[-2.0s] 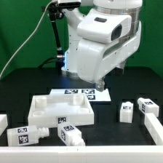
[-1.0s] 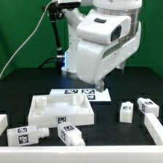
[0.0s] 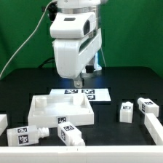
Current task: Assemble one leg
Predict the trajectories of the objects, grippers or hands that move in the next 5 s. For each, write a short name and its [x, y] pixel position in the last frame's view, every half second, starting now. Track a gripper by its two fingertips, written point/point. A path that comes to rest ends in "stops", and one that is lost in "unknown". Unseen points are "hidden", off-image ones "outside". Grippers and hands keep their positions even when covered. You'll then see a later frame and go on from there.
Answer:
white square tabletop: [61, 110] [61, 110] [61, 110] [61, 110] [61, 110] [61, 110] [58, 112] [60, 114] [71, 117] [78, 119] [80, 119]
white table leg: [71, 135] [71, 135] [71, 135] [71, 135] [71, 135] [71, 135] [71, 135] [71, 135] [74, 137] [79, 137] [79, 137]
gripper: [80, 86]/[88, 74] [64, 88]/[66, 79] [59, 90]/[61, 81] [58, 96]/[59, 86] [56, 103]/[56, 93] [55, 103]/[56, 95] [53, 99]/[54, 97] [53, 99]/[54, 98] [66, 102]/[66, 101] [72, 103]/[72, 102] [75, 103]/[75, 102]

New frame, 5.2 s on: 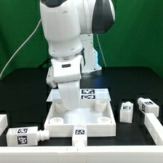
white square tabletop: [80, 119] [91, 118] stops
white table leg: [80, 137] [88, 137] stops
gripper: [75, 103]/[75, 102] [85, 103]/[85, 102] [78, 101]/[77, 93] [92, 93]/[99, 82] [96, 92]/[106, 82] [100, 87]/[119, 80] [143, 87]/outside [144, 88]/outside [142, 89]/outside [136, 88]/[160, 86] [142, 96]/outside

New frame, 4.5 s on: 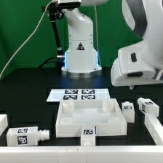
white table leg: [148, 107] [148, 107] [148, 107] [148, 107] [150, 107] [149, 95] [145, 78] [136, 76] [117, 76] [102, 82] [97, 88]
gripper: [136, 88]/[160, 86] [142, 96]/outside [143, 104]/outside [142, 106]/outside [145, 108]/[161, 106] [147, 101]/[156, 98] [139, 76]/[149, 73] [134, 78]/[144, 75] [103, 75]/[115, 73] [100, 78]/[112, 77] [90, 81]/[102, 80]

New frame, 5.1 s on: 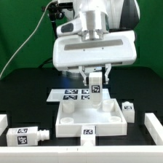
white table leg: [96, 90] [115, 95] [118, 98] [116, 100] [117, 103] [117, 105] [115, 105] [115, 105] [116, 106] stops
gripper: [90, 84]/[102, 83] [110, 89]/[122, 88] [110, 93]/[122, 92] [110, 95]/[122, 93] [109, 97]/[121, 96] [111, 99]/[123, 98] [104, 99]/[130, 96] [106, 92]/[134, 87] [106, 90]/[133, 84] [105, 91]/[133, 84] [99, 94]/[128, 90]

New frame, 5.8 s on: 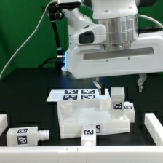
white square tabletop: [92, 118] [92, 118] [92, 118] [92, 118] [92, 118] [98, 118] [105, 118] [115, 117] stops
white table leg: [117, 106] [117, 106] [117, 106] [117, 106] [116, 106] [118, 106] [123, 105] [133, 105] [136, 104] [140, 104] [140, 104]
white table leg: [128, 112] [128, 112] [128, 112] [128, 112] [128, 112] [132, 112] [139, 112] [149, 112] stops
white table leg: [89, 137] [89, 137] [89, 137] [89, 137] [89, 137] [90, 137] [91, 137] [93, 137] stops
gripper: [105, 94]/[134, 92] [99, 95]/[128, 92] [100, 96]/[128, 94] [105, 96]/[125, 94] [109, 96]/[121, 95] [111, 95]/[123, 96] [118, 94]/[126, 96] [133, 93]/[136, 96] [143, 93]/[142, 97] [137, 91]/[140, 99] [133, 92]/[146, 98]

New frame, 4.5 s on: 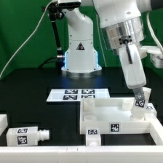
gripper: [137, 91]/[140, 99] [133, 92]/[146, 98] [127, 89]/[154, 93] [126, 91]/[155, 92] [131, 92]/[160, 93] [135, 92]/[148, 93] [136, 92]/[148, 93] [135, 92]/[147, 94] [140, 91]/[147, 96] [136, 91]/[151, 97] [129, 92]/[156, 96]

